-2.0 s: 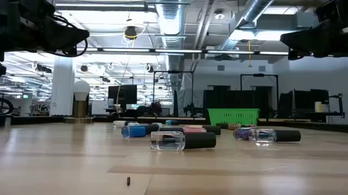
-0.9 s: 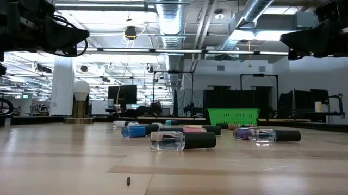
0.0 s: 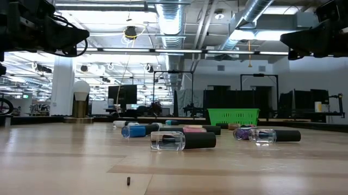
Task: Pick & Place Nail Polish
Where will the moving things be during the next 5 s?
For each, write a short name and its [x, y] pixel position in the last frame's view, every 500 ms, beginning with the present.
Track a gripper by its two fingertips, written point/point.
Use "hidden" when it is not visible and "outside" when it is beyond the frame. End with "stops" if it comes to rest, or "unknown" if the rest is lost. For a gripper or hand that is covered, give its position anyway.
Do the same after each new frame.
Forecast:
white nail polish bottle with black cap: [125, 124] [125, 124] [125, 124] [125, 124] [125, 124] [125, 124] [125, 124] [121, 124] [139, 90] [175, 59] [218, 62]
robot's left gripper: [88, 34]/[88, 34] [88, 32]/[88, 32] [88, 24]/[88, 24] outside [140, 20]/[140, 17] [139, 79]/[137, 74] [135, 111]/[133, 110] [130, 130]/[128, 130] [133, 118]/[132, 118] [184, 53]/[185, 52] [227, 58]/[228, 57]

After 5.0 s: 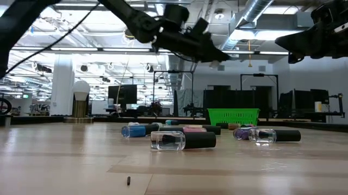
white nail polish bottle with black cap: [218, 62] [225, 82] [223, 100] [227, 109] hidden hidden hidden hidden hidden hidden hidden
robot's left gripper: [227, 58]/[228, 57] [234, 81]/[235, 80] [230, 93]/[232, 93] [230, 93]/[233, 93] [210, 33]/[214, 29] [150, 8]/[153, 5] [153, 60]/[157, 57] [175, 87]/[176, 86] [177, 103]/[178, 102] [176, 114]/[176, 114] [170, 114]/[171, 113]
robot's right gripper: [276, 41]/[276, 41] [276, 41]/[276, 41] [276, 41]/[276, 41] [276, 39]/[276, 39] [280, 3]/[280, 3] [248, 1]/[248, 1] outside/[227, 0] outside/[227, 5] outside/[228, 6] outside/[228, 6] outside/[226, 2]

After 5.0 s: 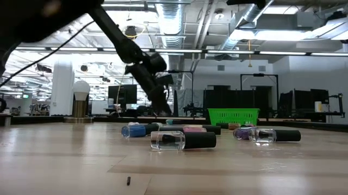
teal nail polish bottle with black cap: [173, 122] [175, 122] [175, 122] [173, 123] [172, 123] [167, 123] [160, 122] [159, 122] [163, 122] [167, 122] [167, 123]
robot's left gripper: [170, 114]/[171, 113] [171, 108]/[172, 107] [173, 116]/[172, 116] [175, 120]/[174, 119] [171, 123]/[171, 122] [167, 123]/[167, 123] [165, 126]/[165, 125] [158, 126]/[156, 127] [156, 121]/[155, 122] [171, 68]/[171, 68] [161, 51]/[162, 48]
robot's right gripper: outside/[226, 2] outside/[225, 4] outside/[222, 7] outside/[220, 3] outside outside outside outside outside outside/[213, 4] [181, 45]/[186, 51]

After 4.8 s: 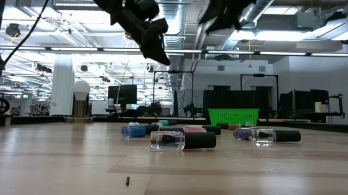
teal nail polish bottle with black cap: [167, 123] [167, 123] [167, 123] [167, 123] [167, 123] [167, 123] [168, 123] [168, 123] [169, 123] [174, 121] [179, 122]
robot's left gripper: [169, 64]/[169, 63] [141, 25]/[143, 18] [118, 1]/outside [118, 1]/outside [147, 58]/[150, 55] [159, 104]/[164, 102] [163, 113]/[167, 113] [163, 122]/[167, 124] [163, 123]/[164, 124] [165, 108]/[165, 108] [161, 84]/[161, 84]
robot's right gripper: [197, 27]/[202, 34] [172, 75]/[174, 77] [168, 107]/[166, 106] [175, 108]/[174, 107] [190, 44]/[190, 48] outside/[204, 6] outside/[203, 1] outside outside outside outside

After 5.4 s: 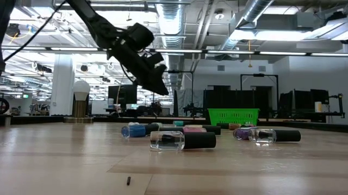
teal nail polish bottle with black cap: [182, 123] [182, 123] [182, 123] [182, 123] [182, 123] [182, 124] [182, 124] [180, 124] [175, 122] [169, 113] [162, 103]
robot's left gripper: [164, 94]/[167, 93] [167, 90]/[170, 89] [174, 101]/[175, 101] [169, 106]/[178, 105] [174, 123]/[181, 123] [174, 124]/[178, 125] [173, 124]/[174, 124] [168, 124]/[170, 124] [159, 124]/[160, 124] [147, 103]/[148, 103] [142, 102]/[143, 101]
robot's right gripper: outside outside outside outside outside outside outside outside outside [204, 12]/[201, 22] [184, 43]/[181, 55]

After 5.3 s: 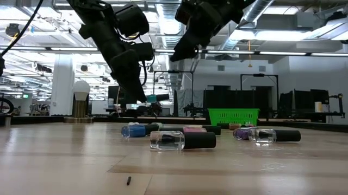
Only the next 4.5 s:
teal nail polish bottle with black cap: [158, 98] [162, 95] [168, 89] [173, 82] [174, 79] [174, 76] [180, 74] [195, 73] [209, 72] hidden
robot's left gripper: [143, 102]/[144, 101] [147, 99]/[147, 99] [155, 93]/[156, 92] [160, 89]/[161, 88] [163, 80]/[164, 78] [163, 80]/[164, 78] [162, 81]/[163, 79] [164, 79]/[165, 77] [160, 56]/[162, 52] [152, 37]/[154, 33]
robot's right gripper: [174, 50]/[170, 59] [171, 63]/[167, 69] [172, 71]/[169, 76] [172, 71]/[170, 77] [173, 72]/[171, 77] [172, 73]/[171, 76] [174, 76]/[173, 77] [176, 73]/[176, 74] [207, 72]/[207, 72] [226, 105]/[227, 105]

